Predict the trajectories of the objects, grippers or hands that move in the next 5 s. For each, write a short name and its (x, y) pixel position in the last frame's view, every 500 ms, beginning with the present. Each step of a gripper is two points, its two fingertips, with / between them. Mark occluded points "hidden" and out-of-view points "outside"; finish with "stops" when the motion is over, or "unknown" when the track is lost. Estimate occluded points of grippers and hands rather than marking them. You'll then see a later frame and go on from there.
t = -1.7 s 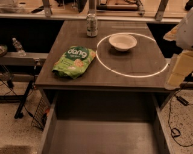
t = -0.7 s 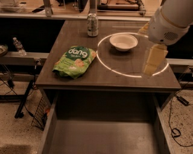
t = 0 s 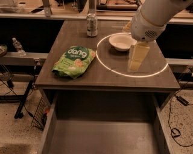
green Dang chip bag: (74, 62) (74, 62) (74, 62) (74, 62) (74, 62) (74, 62) (73, 61) (74, 60) (78, 58) (91, 54) (106, 60)
robot gripper with yellow fingers: (123, 30)/(132, 71) (116, 29)/(124, 69) (106, 30)/(115, 68) (96, 33)/(105, 67) (84, 36)/(95, 69) (78, 42)/(88, 68) (78, 47)/(85, 64) (80, 50)/(85, 60) (85, 50)/(88, 57) (98, 43)/(100, 49) (114, 49)/(115, 55)

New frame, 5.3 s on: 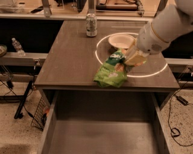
green Dang chip bag: (115, 68) (120, 85) (128, 96) (137, 113) (135, 126) (127, 128) (122, 127) (123, 129) (126, 134) stops
robot gripper with yellow fingers: (125, 56)/(125, 63) (132, 74)/(132, 81) (142, 85)/(142, 92) (152, 100)/(151, 108) (150, 115)/(149, 122) (140, 118)/(139, 124) (134, 117)/(133, 123) (134, 116)/(133, 126) (133, 112)/(133, 134) (142, 103)/(141, 135) (151, 94)/(149, 137)

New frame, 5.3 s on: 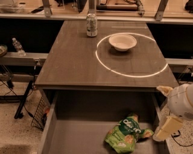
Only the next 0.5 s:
robot gripper with yellow fingers: (157, 88)/(155, 138) (165, 67)/(163, 124)

